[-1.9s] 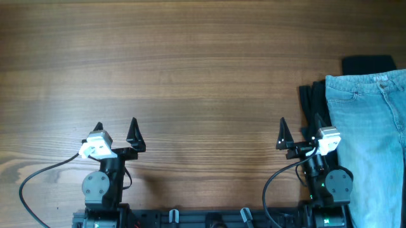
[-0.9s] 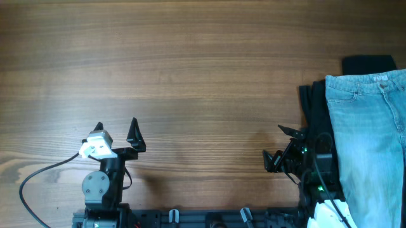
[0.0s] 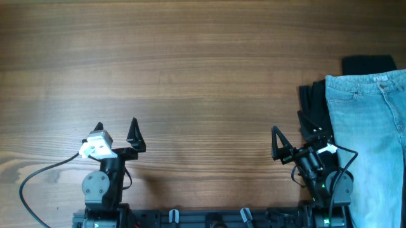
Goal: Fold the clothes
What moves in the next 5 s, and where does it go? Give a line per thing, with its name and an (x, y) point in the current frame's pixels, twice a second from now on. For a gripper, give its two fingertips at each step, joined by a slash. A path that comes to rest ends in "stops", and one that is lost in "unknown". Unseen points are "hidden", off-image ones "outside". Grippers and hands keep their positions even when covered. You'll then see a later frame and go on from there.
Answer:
light blue denim shorts: (374, 152) (374, 152) (374, 152) (374, 152) (374, 152) (374, 152) (330, 144) (286, 136) (251, 130) (251, 130) (202, 112)
robot's left gripper: (100, 124)/(132, 119) (100, 124)/(132, 119) (100, 124)/(132, 119) (108, 122)/(140, 121) (100, 91)/(135, 82) (109, 87)/(141, 77) (112, 88)/(142, 79) (59, 86)/(102, 76) (148, 66)/(173, 66) (174, 66)/(188, 67) (94, 65)/(99, 64)
robot's right gripper: (298, 110)/(274, 125) (299, 109)/(275, 125) (299, 111)/(327, 117) (271, 109)/(300, 105) (301, 68)/(329, 80) (321, 75)/(339, 87) (352, 65)/(353, 65) (159, 120)/(180, 102) (238, 73)/(272, 66) (229, 81)/(264, 74) (228, 82)/(263, 75)

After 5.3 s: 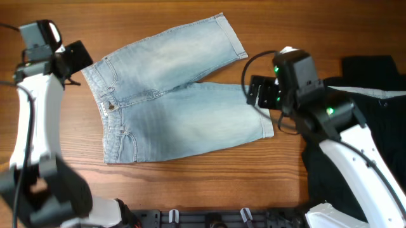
light blue denim shorts: (173, 101) (173, 101) (173, 101) (173, 100) (181, 100) (187, 100) (185, 100) (182, 99) (184, 95) (179, 91) (171, 89)
robot's left gripper: (56, 67)/(82, 55) (93, 145)/(109, 132) (93, 157)/(109, 139) (104, 158)/(110, 152) (112, 168)/(127, 150) (134, 169)/(138, 162) (125, 167)/(125, 166) (124, 168)/(125, 168) (117, 166)/(117, 165) (97, 121)/(98, 121) (87, 128)/(102, 110)
robot's right gripper: (251, 85)/(286, 89) (268, 108)/(294, 118) (263, 129)/(264, 130) (264, 127)/(265, 127) (281, 119)/(283, 120) (281, 118)/(283, 119) (273, 121)/(292, 129) (277, 139)/(278, 140) (295, 79)/(296, 80) (252, 45)/(253, 46) (237, 56)/(260, 62)

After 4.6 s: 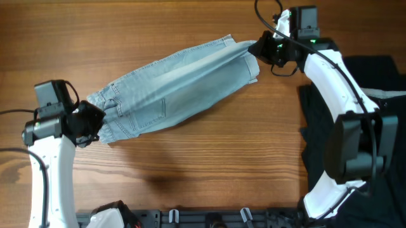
light blue denim shorts: (174, 91) (170, 89) (169, 88) (179, 100) (180, 99) (180, 99) (180, 99) (180, 99) (186, 103) (186, 103) (183, 105)
robot's left gripper: (97, 121)/(97, 121) (88, 129)/(102, 113) (95, 147)/(110, 130) (94, 146)/(111, 130) (102, 135)/(112, 125) (144, 94)/(145, 94) (156, 76)/(158, 76) (110, 94)/(115, 90) (101, 104)/(111, 97) (100, 121)/(123, 107) (122, 111)/(122, 111)
robot's right gripper: (249, 49)/(249, 50) (241, 58)/(264, 64) (246, 78)/(246, 78) (262, 87)/(279, 92) (233, 53)/(238, 55) (240, 76)/(242, 77) (233, 92)/(237, 93) (233, 97)/(241, 98) (251, 103)/(262, 106) (235, 98)/(250, 100) (235, 101)/(250, 103)

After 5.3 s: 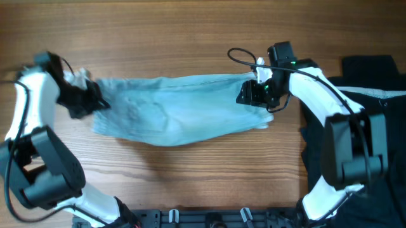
light blue denim shorts: (179, 108) (169, 104) (177, 107) (184, 109) (185, 106) (191, 95) (191, 95) (191, 95) (191, 95) (190, 94) (188, 93)
robot's left gripper: (108, 110)/(109, 109) (134, 75)/(134, 75) (196, 95)/(209, 91) (142, 88)/(158, 80) (139, 87)/(157, 78) (141, 85)/(158, 77) (161, 107)/(174, 104) (156, 113)/(173, 108) (134, 101)/(154, 91) (152, 106)/(154, 104) (163, 130)/(163, 130)
robot's right gripper: (237, 102)/(252, 104) (242, 91)/(259, 93) (243, 95)/(260, 97) (213, 100)/(230, 96) (207, 80)/(208, 80) (214, 85)/(226, 82) (233, 85)/(236, 85) (216, 102)/(217, 102) (217, 102)/(219, 102) (217, 103)/(220, 103) (222, 83)/(229, 83)

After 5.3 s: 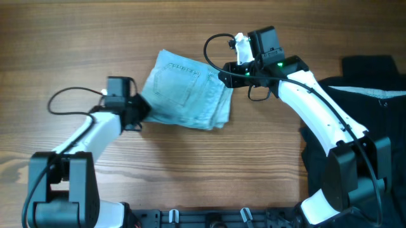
light blue denim shorts: (187, 92) (185, 92) (187, 92) (188, 92) (191, 91) (193, 89) (152, 79) (103, 71) (94, 74) stops
robot's left gripper: (144, 110)/(145, 109) (135, 111)/(146, 101) (152, 121)/(163, 112) (151, 127)/(170, 108) (175, 119)/(185, 97) (181, 104)/(181, 104) (145, 83)/(146, 82) (91, 82)/(92, 81) (81, 100)/(84, 87) (107, 95)/(136, 92) (120, 103)/(155, 108)
robot's right gripper: (219, 76)/(227, 75) (218, 96)/(222, 95) (226, 93)/(237, 91) (217, 96)/(225, 94) (217, 96)/(225, 94) (219, 97)/(225, 95) (224, 84)/(232, 81) (225, 84)/(234, 80) (223, 86)/(236, 81) (247, 73)/(281, 71) (246, 74)/(281, 74)

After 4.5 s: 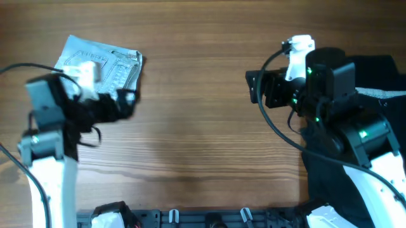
robot's left gripper: (107, 95)/(136, 92) (120, 103)/(155, 108) (121, 102)/(155, 107) (121, 102)/(155, 107) (121, 102)/(155, 107) (121, 102)/(155, 107) (121, 102)/(155, 107) (100, 104)/(139, 108) (95, 114)/(133, 114) (101, 123)/(134, 120) (101, 123)/(134, 120)
robot's right gripper: (247, 73)/(281, 71) (246, 74)/(281, 74) (252, 95)/(287, 94) (272, 81)/(316, 61) (279, 117)/(315, 107) (279, 118)/(313, 112) stops

